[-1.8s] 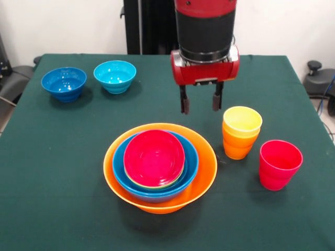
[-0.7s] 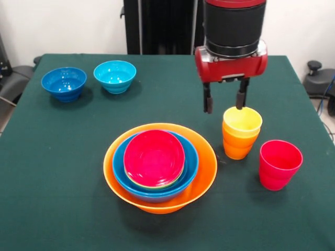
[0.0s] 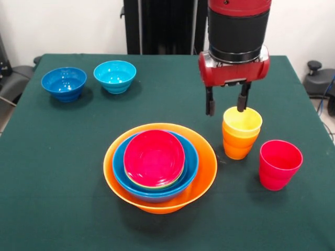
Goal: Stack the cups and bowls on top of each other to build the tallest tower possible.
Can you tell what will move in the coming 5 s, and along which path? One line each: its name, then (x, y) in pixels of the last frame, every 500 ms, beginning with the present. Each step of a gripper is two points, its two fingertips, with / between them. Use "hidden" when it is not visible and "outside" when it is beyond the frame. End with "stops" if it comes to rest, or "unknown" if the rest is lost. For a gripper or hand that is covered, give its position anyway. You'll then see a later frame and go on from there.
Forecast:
nested yellow and orange cups: (241, 132) (241, 132) (241, 132) (241, 131) (238, 129) (234, 129) (213, 113) (180, 90) (172, 81) (163, 83) (151, 95)
gripper: (242, 110)/(220, 113) (232, 116)/(211, 119) (232, 120)/(211, 123) (235, 124)/(216, 127) (226, 129)/(226, 129) (223, 128)/(223, 128) (203, 115)/(202, 115) (158, 84)/(157, 84) (148, 73)/(148, 73) (142, 78)/(141, 78) (130, 86)/(130, 86)

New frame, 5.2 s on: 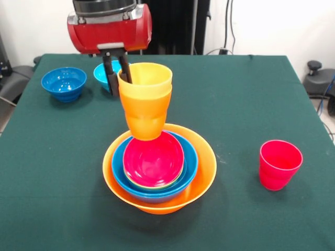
nested yellow and orange cups: (146, 100) (144, 110) (144, 116) (143, 126) (147, 130) (148, 129) (148, 131) (150, 130) (157, 129) (160, 124) (158, 121)
gripper: (125, 95)/(125, 95) (125, 105)/(125, 106) (126, 112)/(125, 112) (125, 121)/(125, 121) (131, 126)/(130, 126) (132, 126)/(132, 126) (134, 124)/(134, 124) (137, 123)/(137, 123) (142, 122)/(141, 122) (146, 118)/(146, 118) (140, 113)/(140, 113)

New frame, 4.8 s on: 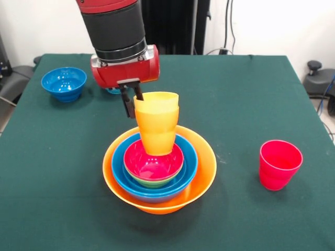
nested yellow and orange cups: (157, 122) (158, 118) (160, 115) (161, 119) (159, 121) (153, 118) (148, 117) (141, 121) (138, 122) (138, 123) (144, 123)
gripper: (141, 116)/(141, 116) (141, 111)/(141, 111) (147, 111)/(147, 112) (147, 118)/(147, 118) (146, 122)/(146, 122) (139, 117)/(139, 117) (133, 116)/(132, 116) (126, 119)/(125, 119) (121, 121)/(121, 121) (122, 121)/(122, 121) (127, 121)/(127, 121)

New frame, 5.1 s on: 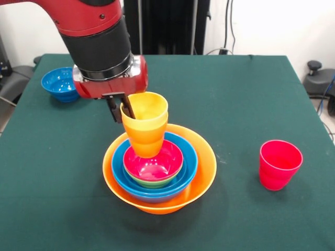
nested yellow and orange cups: (145, 123) (152, 125) (154, 129) (156, 136) (156, 140) (155, 144) (150, 147) stops
gripper: (129, 122)/(128, 122) (136, 123)/(136, 123) (138, 126)/(138, 126) (142, 135)/(141, 135) (140, 139)/(140, 139) (140, 143)/(140, 143) (135, 146)/(135, 146) (139, 150)/(127, 150) (143, 150)/(121, 152) (143, 150)/(121, 152) (139, 141)/(116, 142)

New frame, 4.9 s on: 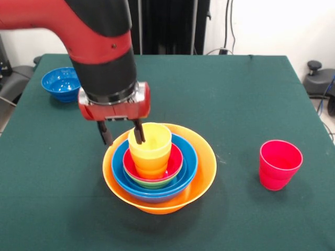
gripper: (140, 144)/(117, 145) (134, 125)/(108, 126) (135, 110)/(107, 112) (164, 86)/(133, 90) (239, 75)/(206, 80) (256, 77)/(225, 82) (232, 84)/(202, 86) (224, 98)/(197, 99) (229, 106)/(204, 107) (239, 113)/(212, 115) (252, 112)/(222, 114)

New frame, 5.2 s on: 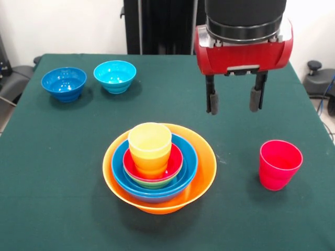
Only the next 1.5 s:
gripper: (254, 109)/(222, 112) (262, 112)/(227, 114) (301, 115)/(265, 118) (304, 115)/(270, 116)

